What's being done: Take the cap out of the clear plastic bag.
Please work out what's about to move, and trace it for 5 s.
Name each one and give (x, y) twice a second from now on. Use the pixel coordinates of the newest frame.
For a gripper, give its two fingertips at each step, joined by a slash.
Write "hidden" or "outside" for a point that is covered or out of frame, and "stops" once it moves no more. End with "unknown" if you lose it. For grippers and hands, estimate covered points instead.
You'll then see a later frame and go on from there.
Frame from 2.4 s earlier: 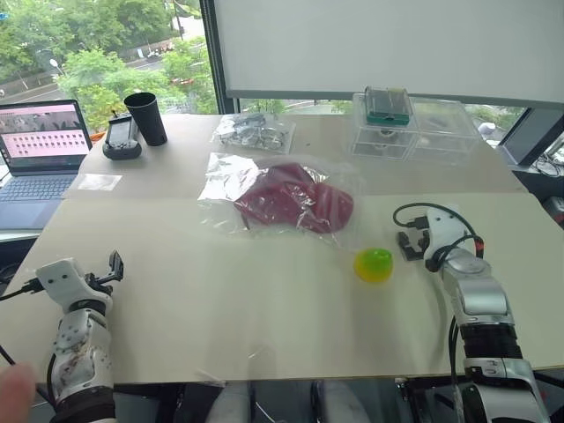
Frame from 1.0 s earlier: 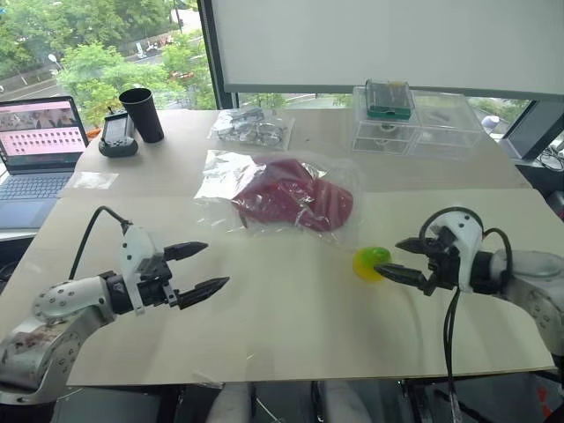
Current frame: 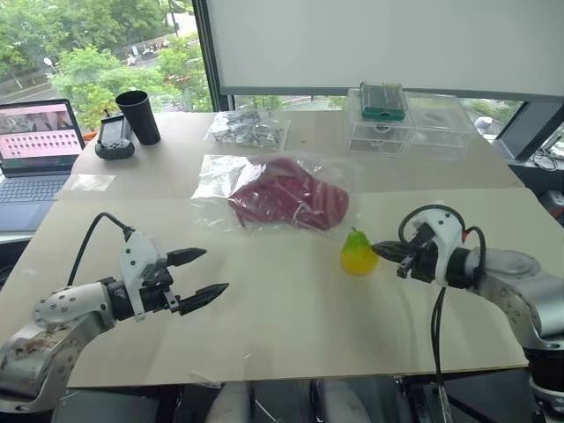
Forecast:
yellow-green toy pear: (359, 255) (316, 268) (308, 271) (307, 272) (307, 274) (309, 268) (318, 180) (354, 172) (374, 199) (377, 203) (393, 201)
red baseball cap: (288, 196) (288, 196) (288, 196) (288, 196) (288, 196) (288, 196) (288, 196) (279, 196) stops
clear plastic bag: (275, 195) (275, 195) (275, 195) (275, 195) (275, 195) (275, 195) (275, 195) (266, 194) (259, 194) (259, 194) (264, 195)
right gripper: (370, 247)/(375, 245) (363, 261)/(375, 252) (299, 282)/(314, 254) (286, 276)/(304, 248) (292, 292)/(313, 260) (291, 286)/(313, 256) (294, 201)/(320, 183) (339, 174)/(363, 165) (363, 154)/(390, 149) (362, 125)/(392, 119) (337, 200)/(356, 171)

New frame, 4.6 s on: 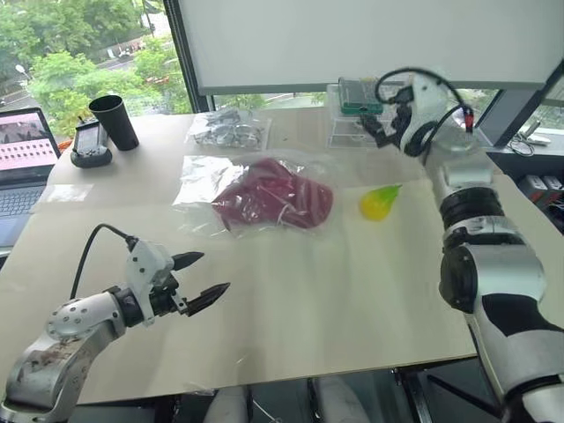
yellow-green toy pear: (377, 204) (397, 200) (424, 208) (408, 204) stops
red baseball cap: (273, 196) (278, 196) (279, 195) (277, 195) (270, 191) (265, 190) (262, 189) (227, 226) (268, 190) (293, 161) (321, 134)
clear plastic bag: (259, 194) (265, 195) (265, 195) (264, 195) (257, 191) (251, 190) (248, 190) (212, 226) (256, 190) (286, 162) (318, 135)
right gripper: (362, 119)/(393, 113) (330, 220)/(346, 186) (330, 234)/(341, 204) (317, 233)/(331, 203) (302, 221)/(316, 197) (298, 218)/(307, 204) (298, 216)/(302, 211) (275, 242)/(279, 238) (305, 189)/(309, 185) (333, 138)/(336, 134) (364, 78)/(368, 74)

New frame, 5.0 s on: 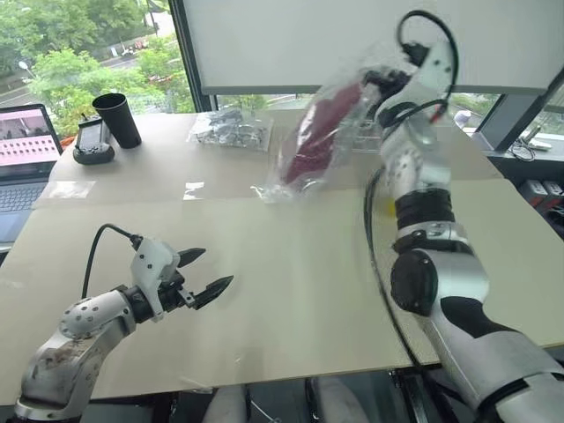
yellow-green toy pear: (405, 204) (404, 203) (402, 202) (412, 204) hidden (401, 201) (398, 201) stops
red baseball cap: (321, 134) (302, 147) (219, 149) (140, 141) (246, 156) (216, 211) (227, 191) (231, 190) stops
clear plastic bag: (318, 135) (301, 145) (223, 145) (150, 135) (247, 150) (214, 216) (222, 196) (222, 203) stops
left gripper: (206, 249)/(234, 276) (208, 252)/(236, 278) (205, 252)/(233, 277) (202, 251)/(230, 275) (202, 253)/(231, 276) (198, 261)/(227, 283) (199, 256)/(229, 278) (191, 258)/(222, 278) (155, 268)/(189, 283) (130, 276)/(167, 287) (160, 263)/(194, 273)
right gripper: (364, 78)/(368, 74) (352, 89)/(356, 85) (272, 84)/(275, 80) (201, 68)/(204, 63) (248, 89)/(251, 85) (225, 265)/(227, 255) (244, 230)/(249, 205) (286, 219)/(298, 192) (236, 239)/(248, 211) (207, 254)/(213, 232) (202, 234)/(205, 229)

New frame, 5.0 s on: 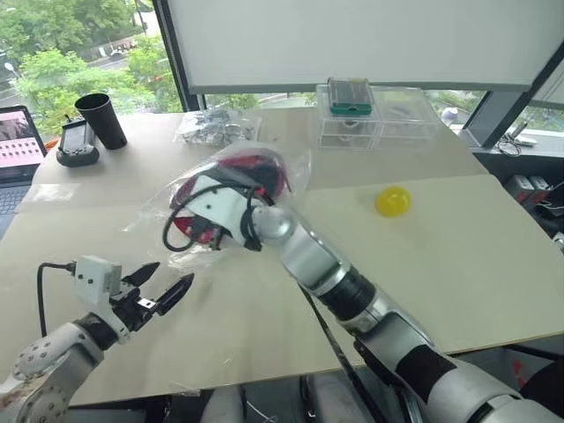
red baseball cap: (231, 195) (231, 193) (233, 191) (233, 193) (233, 193) (234, 192) (234, 193) (233, 193) (235, 192) (238, 191) (242, 189)
clear plastic bag: (225, 201) (225, 197) (227, 197) (226, 202) (226, 204) (227, 202) (227, 201) (227, 200) (230, 198) (234, 193) (235, 191)
left gripper: (160, 263)/(194, 273) (183, 236)/(216, 237) (188, 231)/(220, 234) (166, 260)/(198, 261) (164, 271)/(196, 271) (167, 269)/(198, 270) (167, 264)/(199, 269) (172, 261)/(201, 263) (175, 228)/(189, 226) (194, 219)/(202, 217) (212, 204)/(222, 202)
right gripper: (202, 234)/(205, 229) (192, 197)/(196, 193) (194, 198)/(197, 194) (214, 232)/(219, 223) (192, 242)/(203, 215) (209, 249)/(214, 233) (217, 240)/(220, 235) (217, 237)/(220, 233) (219, 232)/(223, 227) (218, 205)/(221, 201) (218, 191)/(221, 187)

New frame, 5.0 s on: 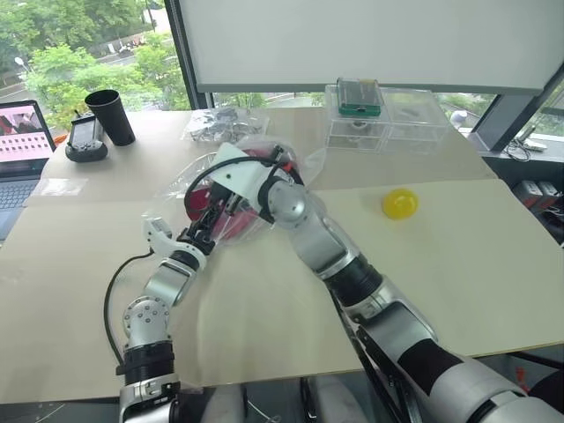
red baseball cap: (242, 189) (245, 189) (249, 187) (259, 182) (260, 181) (260, 181) (261, 180) (262, 179) (262, 177) (245, 173) (232, 174)
clear plastic bag: (235, 191) (238, 191) (241, 188) (246, 184) (246, 185) (246, 185) (247, 184) (248, 183) (248, 183) (234, 182) (226, 182)
left gripper: (212, 204)/(222, 202) (195, 201)/(203, 201) (212, 201)/(222, 198) (227, 196)/(241, 194) (227, 198)/(241, 197) (228, 198)/(241, 197) (231, 199)/(241, 197) (235, 200)/(242, 198) (236, 198)/(241, 198) (222, 195)/(227, 196) (210, 211)/(214, 213)

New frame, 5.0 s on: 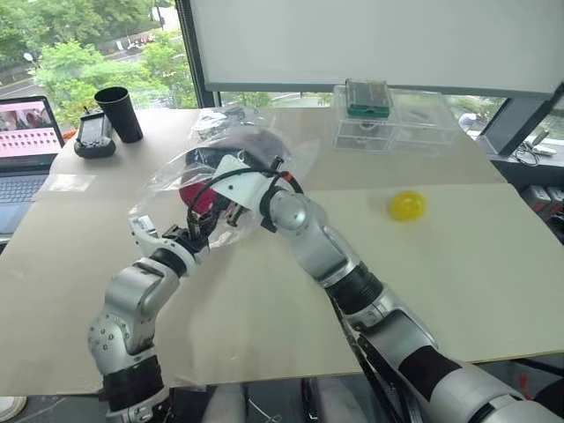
yellow-green toy pear: (406, 205) (406, 205) (406, 205) (406, 205) (400, 203) (392, 201) (388, 200) (388, 203) (395, 206) (396, 207) (399, 210)
red baseball cap: (232, 174) (223, 193) (227, 203) (223, 180) (204, 235) (182, 297) (143, 308) (72, 160) (135, 83) (199, 185) (204, 186)
clear plastic bag: (226, 182) (223, 194) (232, 197) (228, 178) (226, 185) (224, 190) (222, 192) (225, 185) (230, 188) (236, 194) (241, 197)
left gripper: (210, 211)/(214, 213) (193, 232)/(198, 234) (206, 248)/(211, 249) (204, 214)/(210, 216) outside outside outside (11, 236)/(21, 238) (127, 162)/(135, 163) (191, 227)/(198, 229) (199, 228)/(205, 230)
right gripper: (219, 202)/(223, 197) (217, 207)/(220, 203) (231, 191)/(234, 187) (232, 184)/(235, 180) (230, 189)/(233, 185) (229, 192)/(233, 188) (228, 196)/(231, 191) (227, 200)/(230, 196) (234, 221)/(237, 217) (247, 225)/(251, 220) (251, 228)/(256, 220)

